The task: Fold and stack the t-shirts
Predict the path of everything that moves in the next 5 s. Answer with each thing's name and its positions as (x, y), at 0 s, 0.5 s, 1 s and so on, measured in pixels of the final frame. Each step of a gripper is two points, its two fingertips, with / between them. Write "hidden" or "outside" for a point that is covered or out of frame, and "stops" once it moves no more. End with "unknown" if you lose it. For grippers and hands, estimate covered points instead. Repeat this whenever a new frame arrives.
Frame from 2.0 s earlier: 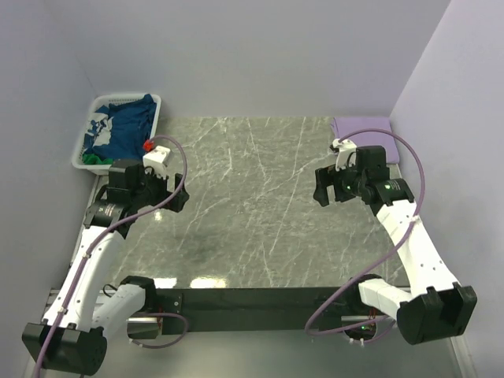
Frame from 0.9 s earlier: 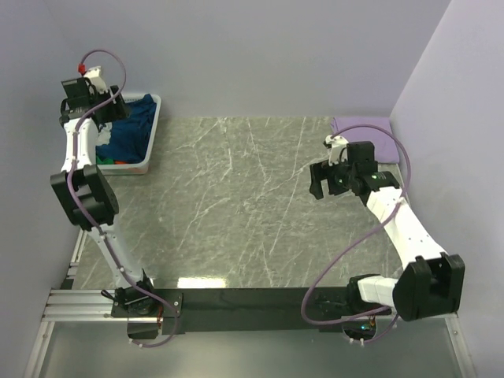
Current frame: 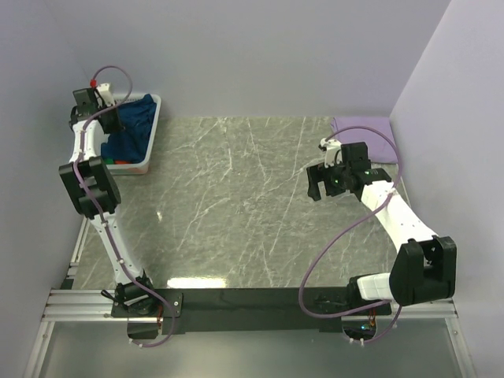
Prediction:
blue printed t-shirt: (124, 129) (114, 93) (130, 85) (115, 103) (118, 123) (120, 137) stops
orange t-shirt: (121, 139) (120, 135) (138, 127) (133, 131) stops
robot's left gripper: (125, 127)/(125, 127) (108, 71)/(108, 71) (103, 58)/(103, 58) (90, 72)/(90, 72) (115, 133)/(127, 135) (116, 149)/(131, 150) (111, 137)/(111, 137) (99, 112)/(116, 113) (124, 132)/(131, 134) (105, 96)/(105, 96) (116, 98)/(125, 101)
robot's right gripper: (309, 193)/(331, 186) (310, 190)/(332, 182) (310, 193)/(332, 185) (307, 197)/(329, 190) (306, 199)/(327, 192) (306, 203)/(327, 197) stops

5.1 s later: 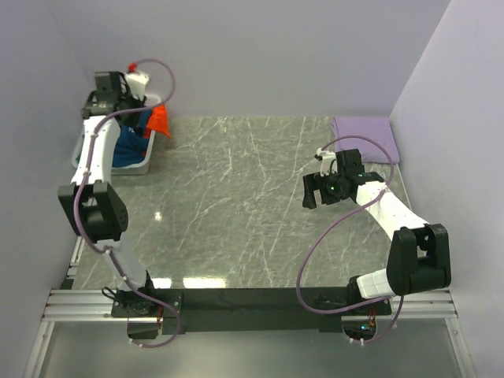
blue printed t-shirt: (121, 138) (121, 137) (122, 136) (123, 105) (211, 131) (235, 194) (235, 193) (236, 191) (246, 190) (260, 186) (274, 182)
robot's left gripper: (127, 116)/(136, 119) (132, 129)/(132, 129) (117, 100)/(117, 100) (104, 26)/(104, 26) (210, 26)/(210, 26) (195, 57)/(208, 63) (243, 209)/(249, 226) (277, 230)/(279, 247) (334, 179)/(334, 179) (244, 85)/(244, 85) (191, 199)/(201, 201)
robot's right gripper: (303, 204)/(324, 199) (303, 206)/(324, 200) (303, 206)/(323, 200) (303, 206)/(323, 200) (309, 201)/(330, 196) (317, 200)/(337, 197) (312, 200)/(331, 198) (330, 193)/(349, 197) (357, 185)/(377, 193) (359, 180)/(378, 187) (340, 201)/(356, 200)

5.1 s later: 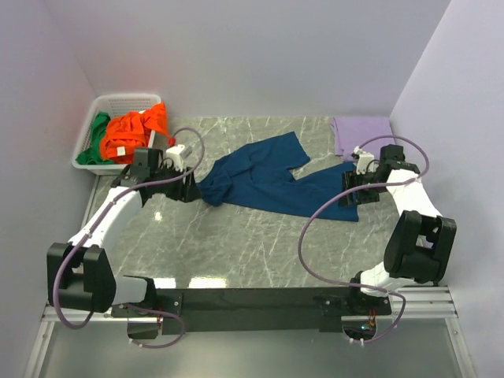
robot's left gripper: (191, 192)/(202, 196) (214, 181)/(223, 188) (193, 186)/(193, 186) (201, 162)/(210, 169) (230, 169)/(238, 176) (240, 166)/(247, 174) (245, 170)/(248, 174) (242, 162)/(242, 162) (227, 151)/(227, 151) (226, 157)/(226, 157) (215, 153)/(215, 153)
robot's right gripper: (339, 204)/(355, 202) (342, 205)/(355, 204) (348, 205)/(348, 205) (348, 191)/(356, 188) (343, 194)/(349, 192) (346, 193)/(353, 191) (350, 193)/(352, 192) (352, 193)/(352, 193) (354, 188)/(356, 188) (353, 194)/(358, 193) (355, 195)/(355, 195)

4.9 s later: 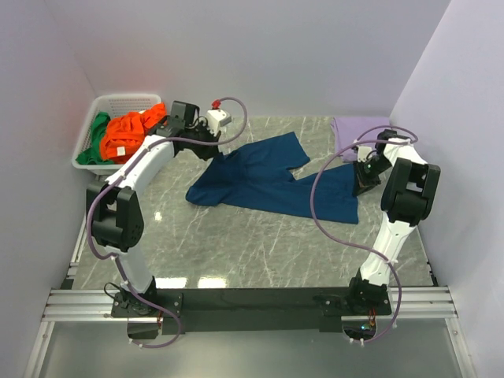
blue printed t-shirt: (271, 181) (274, 172) (275, 153) (267, 162) (259, 163) (256, 146) (252, 145) (254, 160) (255, 177) (253, 181) (253, 181)
robot's left gripper: (219, 154)/(219, 154) (191, 140)/(191, 140) (138, 100)/(138, 100) (137, 75)/(137, 75) (148, 24)/(148, 24) (138, 41)/(138, 41) (169, 144)/(169, 144) (157, 158)/(157, 158) (158, 220)/(162, 234) (188, 179)/(191, 183) (177, 207)/(179, 209)
robot's right gripper: (354, 195)/(354, 195) (367, 177)/(367, 177) (414, 119)/(414, 119) (401, 82)/(401, 82) (379, 49)/(379, 49) (384, 31)/(384, 31) (342, 139)/(342, 139) (354, 141)/(354, 141) (348, 217)/(361, 200) (330, 193)/(334, 191) (331, 201)/(335, 199)

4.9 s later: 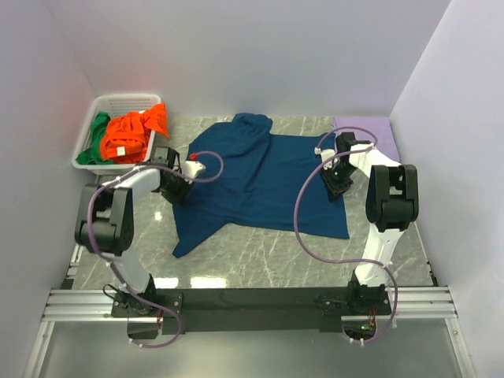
robot's left gripper: (181, 202)/(183, 204) (182, 206)/(188, 213) (197, 221)/(203, 229) (198, 214)/(206, 224) (201, 211)/(206, 218) (204, 215)/(205, 217) (204, 213)/(208, 218) (204, 220)/(205, 221) (209, 223)/(209, 223) (206, 218)/(209, 225) (203, 213)/(207, 222)

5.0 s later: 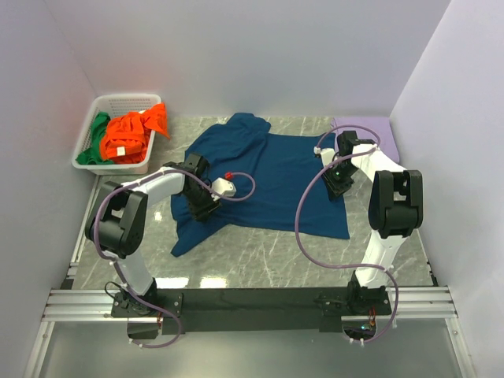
blue printed t-shirt: (253, 182) (253, 182) (255, 188) (255, 191) (254, 192) (255, 203) (253, 207) (252, 208) (249, 213) stops
robot's left gripper: (203, 213)/(207, 222) (204, 217)/(204, 217) (231, 246)/(231, 246) (222, 224)/(225, 231) (190, 209)/(194, 213) (173, 235)/(177, 240) (182, 194)/(188, 199) (187, 186)/(193, 190) (176, 203)/(183, 207) (181, 150)/(193, 157) (183, 148)/(198, 154)
robot's right gripper: (331, 200)/(334, 198) (331, 201)/(334, 199) (330, 202)/(333, 200) (331, 205)/(333, 203) (332, 214)/(335, 213) (340, 231)/(343, 229) (331, 193)/(334, 192) (326, 189)/(327, 189) (327, 204)/(329, 204) (327, 161)/(337, 158) (323, 167)/(331, 165)

